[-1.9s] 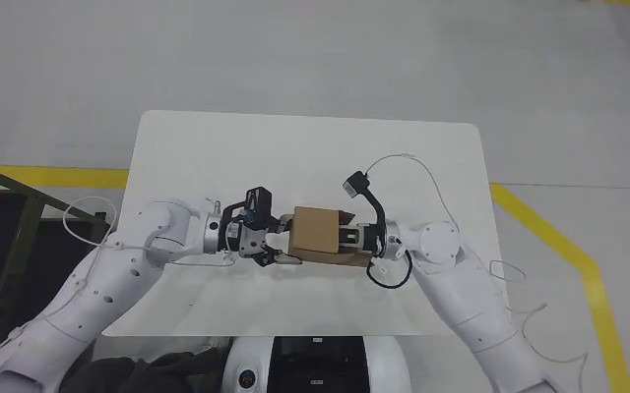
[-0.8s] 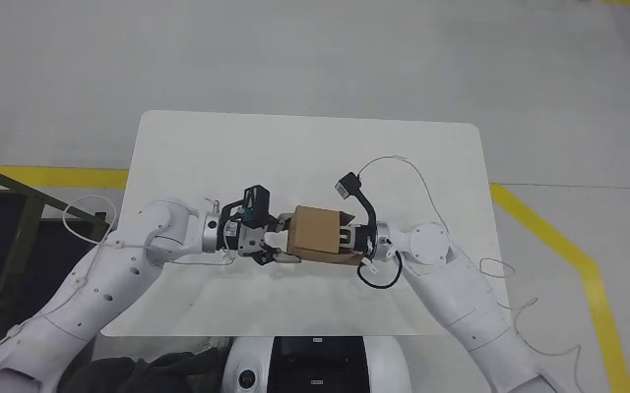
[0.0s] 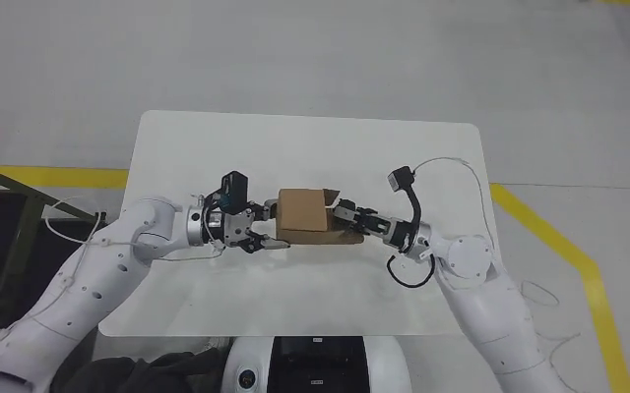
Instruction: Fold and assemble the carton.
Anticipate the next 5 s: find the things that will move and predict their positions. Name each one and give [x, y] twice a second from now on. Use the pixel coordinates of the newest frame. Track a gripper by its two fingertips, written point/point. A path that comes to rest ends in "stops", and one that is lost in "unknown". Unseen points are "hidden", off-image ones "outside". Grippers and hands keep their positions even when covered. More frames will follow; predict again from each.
brown cardboard carton: [314, 218] [306, 210] [306, 210] [308, 213] [309, 210] [303, 190] [303, 185] [304, 187] [306, 196] [309, 205] [310, 214]
robot's left gripper: [287, 207]/[288, 248] [277, 200]/[280, 240] [284, 205]/[286, 246] [278, 196]/[281, 238] [282, 204]/[283, 246] [277, 176]/[279, 214] [277, 175]/[280, 213] [277, 175]/[280, 213] [280, 184]/[281, 224] [282, 194]/[282, 235] [285, 201]/[283, 242]
robot's right gripper: [332, 210]/[332, 210] [354, 215]/[354, 215] [329, 223]/[329, 222] [340, 207]/[340, 207] [351, 178]/[351, 178] [329, 191]/[329, 191] [348, 184]/[348, 184] [348, 184]/[348, 184] [352, 186]/[352, 186] [333, 220]/[333, 220] [320, 223]/[320, 223]

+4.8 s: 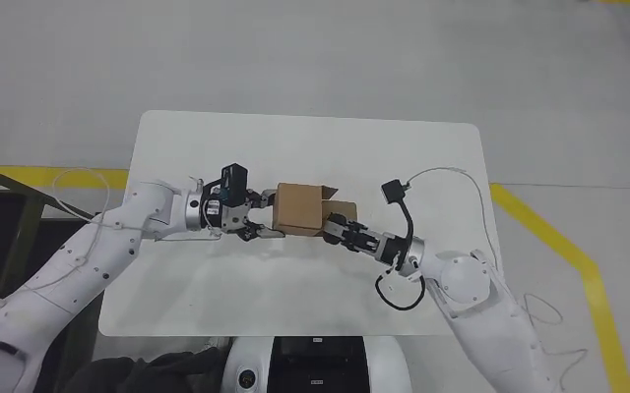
brown cardboard carton: [310, 210] [309, 219] [308, 225] stops
robot's left gripper: [285, 196]/[283, 238] [286, 207]/[283, 249] stops
robot's right gripper: [322, 225]/[322, 225] [337, 210]/[337, 210] [337, 199]/[337, 199] [326, 211]/[326, 211] [316, 213]/[316, 213] [343, 221]/[343, 221] [325, 221]/[326, 221] [312, 227]/[312, 227] [317, 223]/[317, 223] [372, 215]/[372, 215] [333, 221]/[333, 221]

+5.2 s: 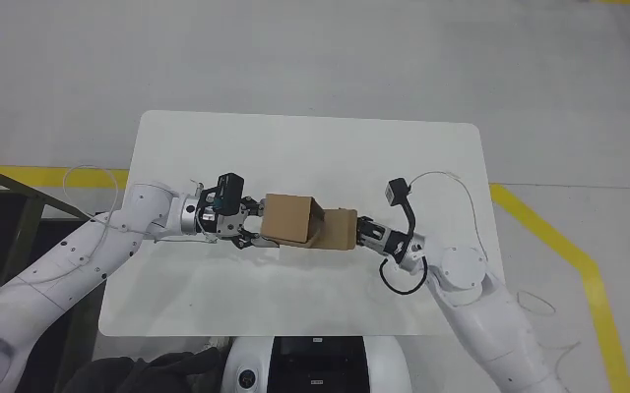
robot's left gripper: [283, 206]/[278, 248] [283, 206]/[278, 248] [283, 206]/[278, 248] [283, 206]/[278, 248] [283, 208]/[278, 247] [283, 208]/[278, 247] [283, 208]/[278, 247] [283, 208]/[278, 247] [279, 196]/[272, 258] stops
robot's right gripper: [330, 218]/[330, 218] [341, 208]/[341, 208] [344, 216]/[344, 217] [344, 225]/[344, 225] [334, 222]/[334, 223] [352, 213]/[351, 218] [355, 214]/[349, 234] [333, 231]/[333, 231] stops

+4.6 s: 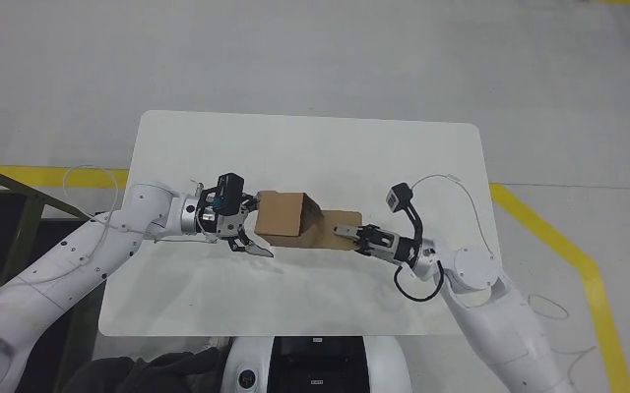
robot's left gripper: [279, 195]/[270, 260] [281, 201]/[275, 254] [282, 204]/[277, 250] [281, 197]/[274, 259] [280, 192]/[274, 258] [281, 193]/[274, 257] [284, 201]/[280, 246] [285, 205]/[281, 243] [283, 205]/[280, 243] [294, 212]/[289, 250] [292, 209]/[288, 248]
robot's right gripper: [334, 229]/[334, 229] [332, 229]/[332, 229] [332, 228]/[332, 229] [332, 226]/[332, 227] [331, 227]/[331, 227] [332, 225]/[332, 226] [332, 226]/[332, 226] [338, 217]/[336, 227] [385, 194]/[371, 206] [340, 209]/[330, 217] [337, 209]/[325, 218]

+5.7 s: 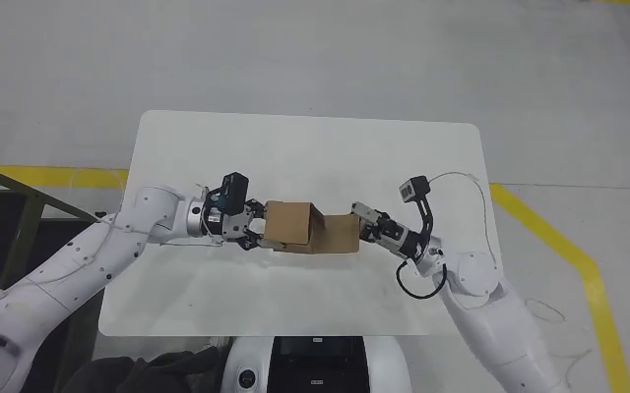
brown cardboard carton: [309, 228] [308, 226] [299, 224] [296, 224] [296, 224] [297, 223] [299, 222] stops
robot's right gripper: [356, 206]/[344, 220] [333, 220]/[325, 228] [329, 223]/[322, 233] [324, 224]/[319, 232] [325, 224]/[324, 230] [324, 223]/[325, 228] [323, 225]/[325, 229] [322, 222]/[325, 226] [325, 220]/[328, 223] [321, 217]/[324, 220] [319, 213]/[323, 218]

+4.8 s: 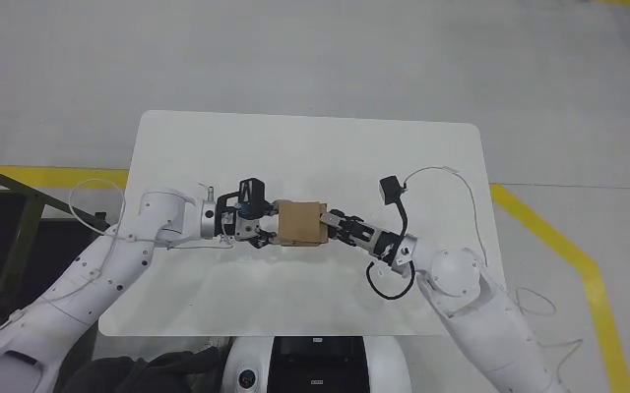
robot's left gripper: [293, 206]/[293, 244] [293, 204]/[294, 242] [293, 203]/[295, 241] [290, 200]/[292, 236] [290, 200]/[293, 236] [294, 205]/[298, 238] [297, 193]/[305, 242] [281, 190]/[289, 243] [232, 172]/[253, 224] [205, 151]/[232, 203] [208, 145]/[234, 197]
robot's right gripper: [320, 215]/[323, 219] [325, 206]/[328, 214] [317, 209]/[320, 217] [323, 207]/[327, 216] [312, 217]/[316, 225] [359, 196]/[359, 208] [361, 200]/[361, 212] [371, 192]/[373, 203] [380, 177]/[404, 177] [395, 166]/[437, 157] [399, 162]/[443, 155]

